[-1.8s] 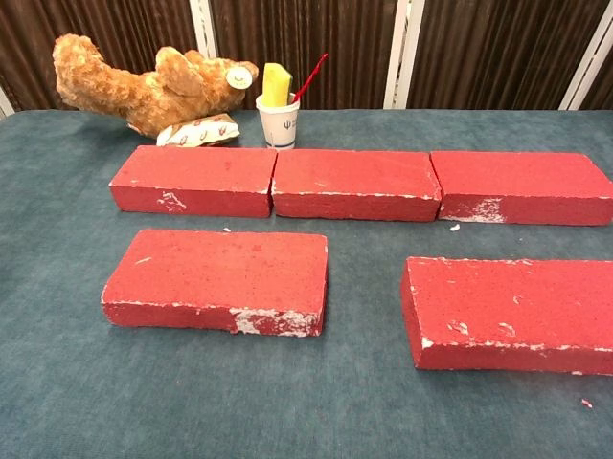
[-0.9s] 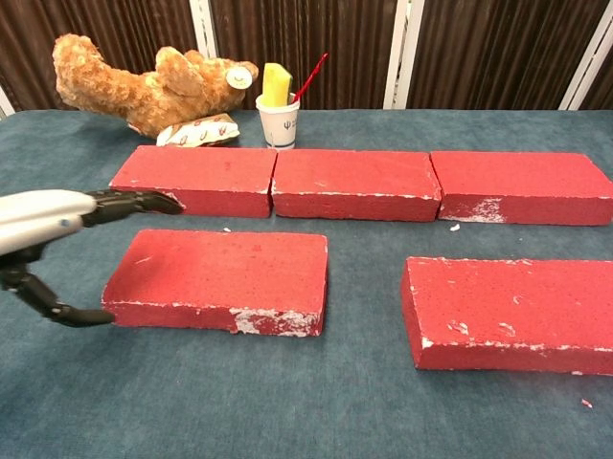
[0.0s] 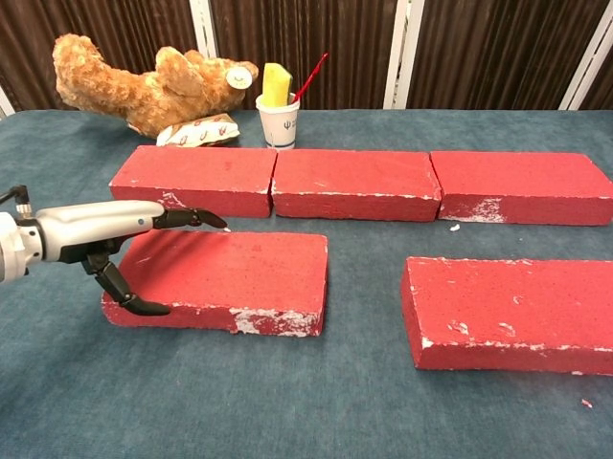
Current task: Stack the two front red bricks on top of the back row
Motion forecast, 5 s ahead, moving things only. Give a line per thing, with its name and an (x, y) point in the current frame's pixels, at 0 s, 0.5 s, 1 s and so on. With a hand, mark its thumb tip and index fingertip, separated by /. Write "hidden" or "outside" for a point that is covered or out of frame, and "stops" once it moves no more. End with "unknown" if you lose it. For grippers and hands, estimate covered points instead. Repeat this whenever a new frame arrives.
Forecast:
red brick with large white patch: (218, 281) (220, 266) (231, 216) (250, 146) (273, 148) (280, 149) (276, 151) (272, 153) stops
left robot hand: (170, 311)/(227, 226) (172, 298)/(223, 212) (184, 250)/(230, 165) (210, 173)/(246, 99) (237, 170)/(272, 104) (245, 170)/(279, 107) (242, 171)/(276, 109) (237, 172)/(271, 112) (234, 173)/(268, 115) (233, 170)/(273, 106) (65, 235)/(109, 143)

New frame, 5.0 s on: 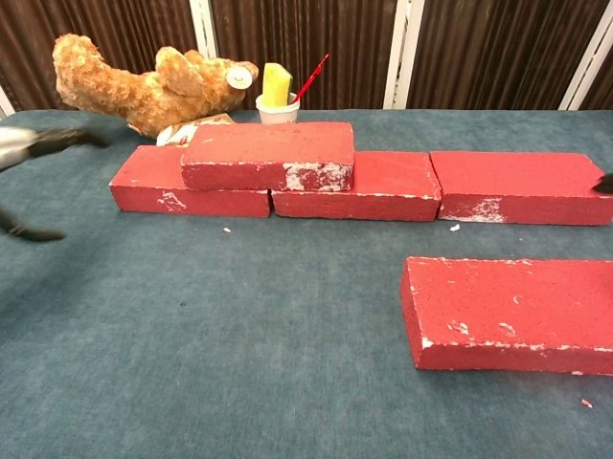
red brick with chipped edges: (534, 315) (534, 315) (529, 307) (527, 284) (518, 143) (498, 110) (472, 139) (459, 151) (450, 154) (442, 158) (438, 162)
left robot hand: (65, 235)/(109, 143) (9, 273)/(57, 176) (4, 279)/(48, 182) (0, 284)/(34, 186) outside outside outside outside outside outside outside
right robot hand: (611, 311)/(592, 188) (576, 371)/(499, 238) (554, 360)/(481, 243) (538, 335)/(470, 231) (528, 188)/(475, 93) (503, 145)/(457, 68) (477, 169)/(434, 99) (466, 182)/(421, 114) (456, 185)/(413, 117) (448, 190)/(406, 120) (444, 194)/(402, 120)

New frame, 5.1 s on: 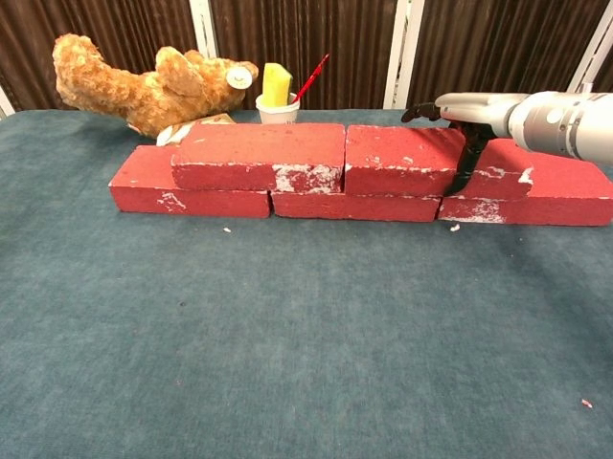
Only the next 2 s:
right robot hand: (443, 194)/(401, 120) (443, 191)/(398, 119) (447, 184)/(402, 107) (558, 148)/(516, 45) outside

